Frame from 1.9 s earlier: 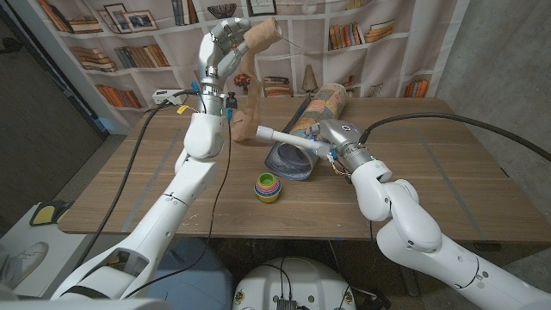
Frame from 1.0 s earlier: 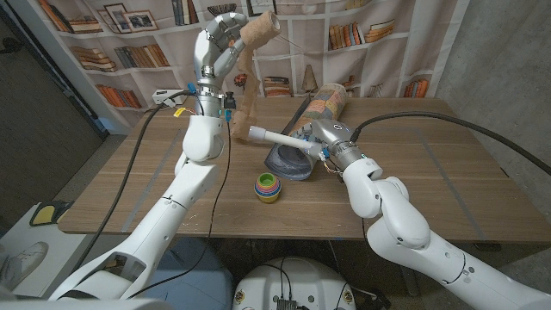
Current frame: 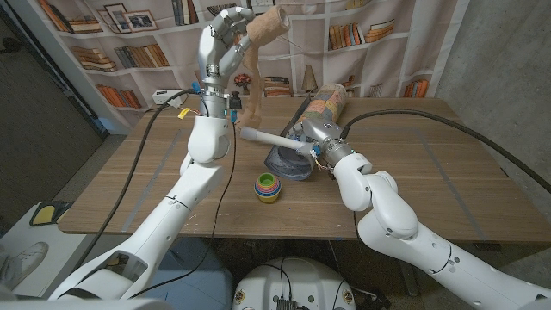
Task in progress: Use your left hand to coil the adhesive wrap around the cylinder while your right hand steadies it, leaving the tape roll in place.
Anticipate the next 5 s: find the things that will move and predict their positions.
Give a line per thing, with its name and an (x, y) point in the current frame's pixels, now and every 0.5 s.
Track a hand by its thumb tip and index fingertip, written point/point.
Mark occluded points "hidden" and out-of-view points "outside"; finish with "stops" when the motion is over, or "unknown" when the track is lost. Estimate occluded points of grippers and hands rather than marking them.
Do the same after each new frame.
tan adhesive wrap roll: (267, 28) (274, 29) (280, 31) (284, 35) (288, 39) (289, 41) (286, 41) (284, 43) (286, 47) (288, 55) (290, 63)
white plastic cylinder: (275, 140) (273, 141) (271, 141) (270, 140) (271, 137) (272, 134) (271, 130) (269, 126) (269, 120) (276, 114) (284, 108)
left robot hand: (251, 38)/(255, 15) (257, 38)/(262, 16) (262, 40)/(267, 18) (266, 43)/(272, 21) (270, 47)/(275, 24) (270, 50)/(275, 26) (267, 50)/(271, 27) (265, 52)/(270, 28) (267, 57)/(273, 33) (269, 63)/(276, 40) (270, 70)/(278, 47)
right robot hand: (297, 149)/(288, 136) (294, 149)/(285, 136) (292, 148)/(283, 135) (289, 147)/(279, 134) (287, 144)/(278, 132) (286, 142)/(278, 130) (285, 139)/(277, 126) (284, 134)/(276, 121) (284, 128)/(277, 115) (289, 123)/(283, 108) (293, 118)/(288, 102)

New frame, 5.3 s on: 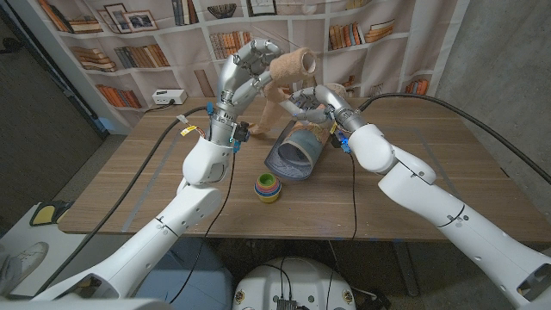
tan adhesive wrap roll: (291, 68) (289, 71) (284, 75) (275, 81) (264, 83) (249, 79) (240, 76) (232, 73) (222, 69) (213, 67) (207, 66)
white plastic cylinder: (288, 105) (293, 101) (295, 96) (295, 92) (296, 90) (297, 90) (298, 90) (301, 91) (301, 91) (301, 92) (297, 94)
left robot hand: (271, 74)/(280, 52) (269, 77)/(279, 55) (265, 81)/(274, 60) (258, 88)/(265, 67) (246, 90)/(253, 72) (233, 89)/(238, 72) (225, 87)/(229, 70) (218, 86)/(220, 68) (209, 83)/(210, 66) (201, 82)/(201, 65) (196, 80)/(195, 64)
right robot hand: (296, 115)/(291, 98) (302, 112)/(298, 95) (306, 110)/(301, 93) (308, 109)/(304, 92) (309, 109)/(306, 92) (311, 111)/(307, 94) (311, 112)/(309, 95) (313, 114)/(312, 97) (313, 116)/(313, 98) (313, 118)/(313, 100) (309, 120)/(310, 101)

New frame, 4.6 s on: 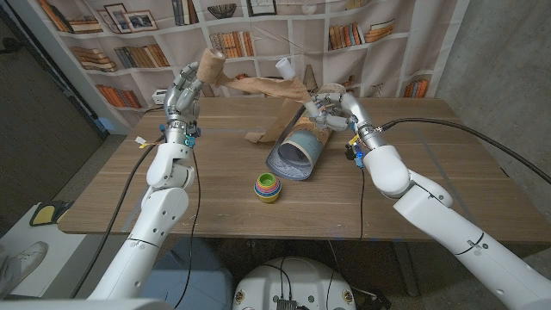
tan adhesive wrap roll: (211, 66) (207, 65) (210, 66) (215, 67) (219, 65) (221, 62) (223, 62) (226, 62) (228, 61) (231, 58) (233, 55)
white plastic cylinder: (301, 92) (296, 94) (291, 100) (288, 102) (283, 107) (279, 109) (274, 112) (269, 115) (265, 119) (261, 124) (258, 130)
left robot hand: (200, 82)/(199, 65) (195, 80)/(195, 64) (200, 80)/(199, 65) (204, 80)/(204, 65) (208, 77)/(208, 63) (209, 74)/(209, 59) (210, 73)/(211, 58) (213, 72)/(214, 58) (215, 70)/(217, 56) (217, 68)/(220, 53) (220, 65)/(222, 50)
right robot hand: (313, 118)/(313, 100) (308, 121)/(309, 102) (306, 124)/(306, 105) (304, 126)/(302, 107) (301, 127)/(298, 109) (298, 128)/(293, 111) (294, 130)/(288, 113) (290, 131)/(282, 116) (287, 134)/(278, 119) (284, 138)/(275, 123) (282, 141)/(272, 127)

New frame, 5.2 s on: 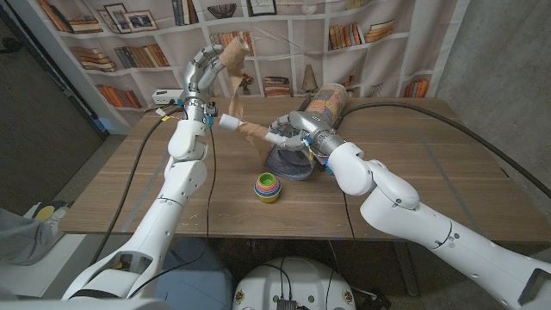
left robot hand: (220, 64)/(223, 49) (221, 58)/(224, 42) (224, 54)/(226, 38) (224, 53)/(227, 37) (224, 53)/(227, 37) (223, 54)/(227, 38) (224, 57)/(227, 40) (225, 62)/(229, 45) (225, 65)/(229, 47) (226, 68)/(231, 49) (227, 70)/(232, 51)

